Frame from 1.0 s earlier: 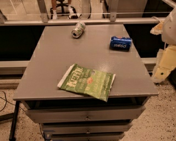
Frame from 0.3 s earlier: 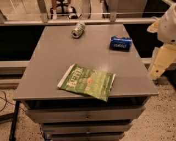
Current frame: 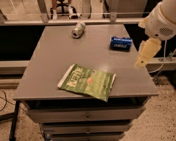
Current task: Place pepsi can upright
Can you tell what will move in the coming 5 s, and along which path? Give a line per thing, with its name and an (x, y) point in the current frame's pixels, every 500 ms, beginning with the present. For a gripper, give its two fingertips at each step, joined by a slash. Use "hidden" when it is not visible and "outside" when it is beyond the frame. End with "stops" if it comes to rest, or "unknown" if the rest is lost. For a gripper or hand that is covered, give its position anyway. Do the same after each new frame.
blue Pepsi can: (121, 43) (121, 43) (121, 43) (121, 43) (121, 43) (121, 44) (121, 44) (119, 40) (113, 34) (109, 29) (111, 27)
robot gripper with yellow fingers: (137, 67)/(140, 25) (119, 55)/(127, 22) (112, 50)/(121, 22) (110, 50)/(118, 25) (108, 50)/(115, 28) (111, 49)/(115, 32) (113, 48)/(116, 37) (111, 43)/(114, 33) (106, 36)/(109, 26) (103, 29)/(106, 20) (106, 26)/(108, 18)

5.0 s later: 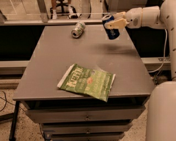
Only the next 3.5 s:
blue Pepsi can: (111, 27) (114, 30) (117, 33) (119, 36) (120, 36) stops
robot gripper with yellow fingers: (106, 26)/(108, 18) (110, 28)/(111, 21) (114, 31)/(115, 25) (117, 33)/(117, 27) (117, 34)/(118, 28) (118, 35)/(120, 29) (118, 36)/(121, 30) (124, 43)/(127, 28)

